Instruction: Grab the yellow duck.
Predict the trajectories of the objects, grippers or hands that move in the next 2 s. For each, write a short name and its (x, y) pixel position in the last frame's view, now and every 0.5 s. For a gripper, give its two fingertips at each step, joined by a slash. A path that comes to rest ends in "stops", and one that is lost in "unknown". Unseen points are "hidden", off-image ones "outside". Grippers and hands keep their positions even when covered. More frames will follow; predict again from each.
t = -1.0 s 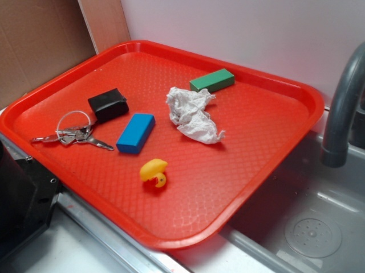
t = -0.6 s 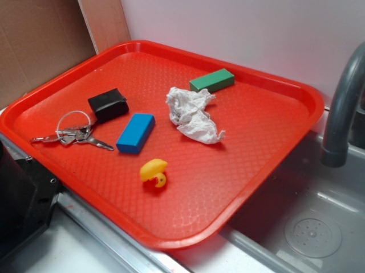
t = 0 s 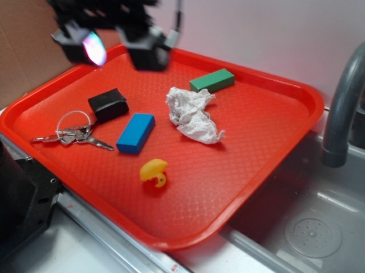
yellow rubber duck: (153, 173) (153, 173) (153, 173) (152, 171) (146, 165)
robot's right gripper: (106, 76)/(154, 80) (137, 147)/(189, 139) (118, 171)/(166, 172) (155, 183)/(198, 192) (149, 174)/(179, 182)

